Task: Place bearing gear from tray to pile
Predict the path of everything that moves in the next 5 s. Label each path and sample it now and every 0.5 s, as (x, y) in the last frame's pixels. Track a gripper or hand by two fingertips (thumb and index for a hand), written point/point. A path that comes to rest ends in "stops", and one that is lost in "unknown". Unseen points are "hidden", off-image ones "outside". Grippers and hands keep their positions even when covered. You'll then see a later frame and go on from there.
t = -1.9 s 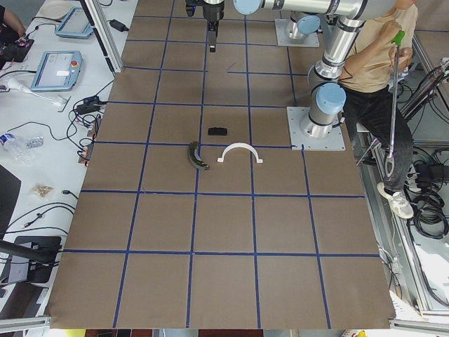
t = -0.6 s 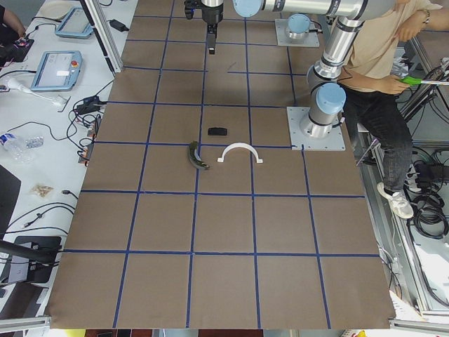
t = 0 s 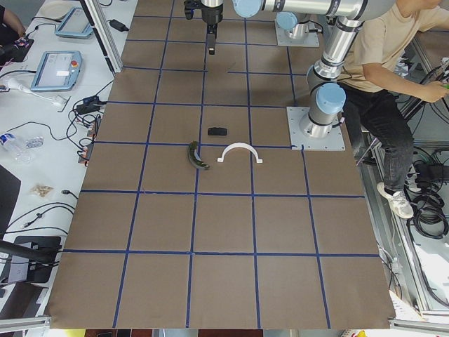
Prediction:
green-handled reacher tool: (445, 86) (443, 86) (441, 86) (439, 86) (436, 88) (434, 90) (432, 91) hidden hidden hidden hidden
hand on the left: (442, 83)/(448, 89) (438, 84)/(443, 90) (433, 84)/(439, 91) (429, 85)/(434, 91) (424, 87)/(430, 93) (419, 88)/(425, 95) (417, 89)/(423, 95) outside outside outside outside

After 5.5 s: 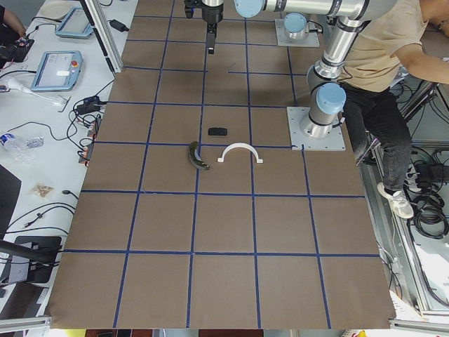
robot's left gripper: (211, 54)/(212, 40) (211, 54)/(212, 40) (210, 55)/(212, 40) (211, 55)/(212, 41) (211, 56)/(212, 41) (212, 70)/(212, 55) (212, 86)/(213, 73) (215, 85)/(216, 73) (213, 87)/(214, 75) (214, 86)/(215, 77) (216, 86)/(216, 78)
robot's right gripper: outside (200, 14)/(199, 12) (211, 50)/(211, 47) (216, 74)/(216, 70) (214, 74)/(214, 64) (200, 54)/(201, 45) (196, 22)/(198, 14) outside outside outside outside

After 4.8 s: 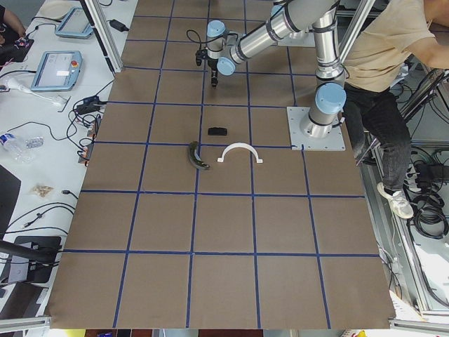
small black bearing gear: (215, 81) (215, 81) (211, 80) (206, 83) (198, 101) (202, 123) (209, 138) (211, 140) stops
small black bearing gear: hidden hidden hidden hidden hidden hidden hidden hidden (209, 34) (213, 65) (214, 77)
robot's left gripper: (215, 86)/(215, 78) (217, 86)/(217, 80) (214, 83)/(215, 80) (206, 85)/(207, 81) (201, 106)/(201, 102) (204, 131)/(204, 127) (213, 141)/(213, 137) (213, 145)/(214, 139) (208, 144)/(209, 129) (198, 122)/(201, 108) (200, 98)/(201, 85)
robot's right gripper: outside outside outside outside outside outside outside (206, 0)/outside (210, 36)/(211, 34) (216, 68)/(218, 66) (212, 68)/(215, 62)

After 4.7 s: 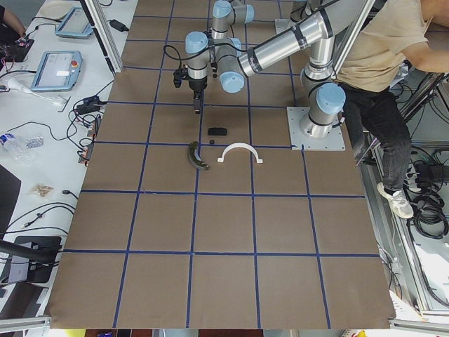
small black bearing gear: (214, 77) (214, 77) (214, 77) (214, 77) (214, 77) (214, 77) (214, 76) (211, 75) (209, 74) (206, 77) (202, 93)
robot's left gripper: (199, 114)/(200, 100) (201, 87)/(201, 74) (208, 63)/(208, 50) (211, 61)/(212, 48) (209, 64)/(209, 52) (214, 73)/(213, 62) (215, 79)/(215, 68) (216, 80)/(215, 72) (214, 77)/(214, 74) (206, 77)/(206, 74) (203, 97)/(204, 93)
robot's right gripper: (216, 71)/(218, 68) (207, 58)/(211, 50) (203, 20)/(205, 11) outside outside outside outside outside stops

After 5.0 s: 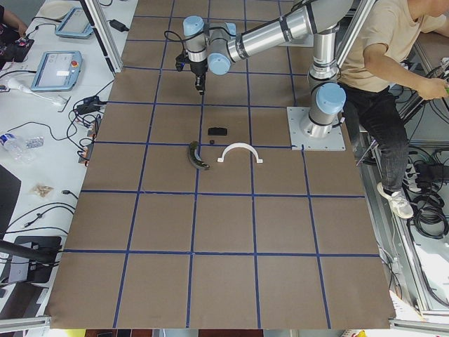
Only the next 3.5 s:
small black bearing gear: (201, 92) (209, 107) (216, 123) (224, 138) stops
robot's left gripper: (203, 95)/(204, 91) (209, 120)/(210, 117) (219, 137)/(219, 133) (226, 142)/(226, 138) (224, 144)/(224, 134) (215, 139)/(217, 125) (205, 104)/(207, 89) (211, 58)/(211, 45)

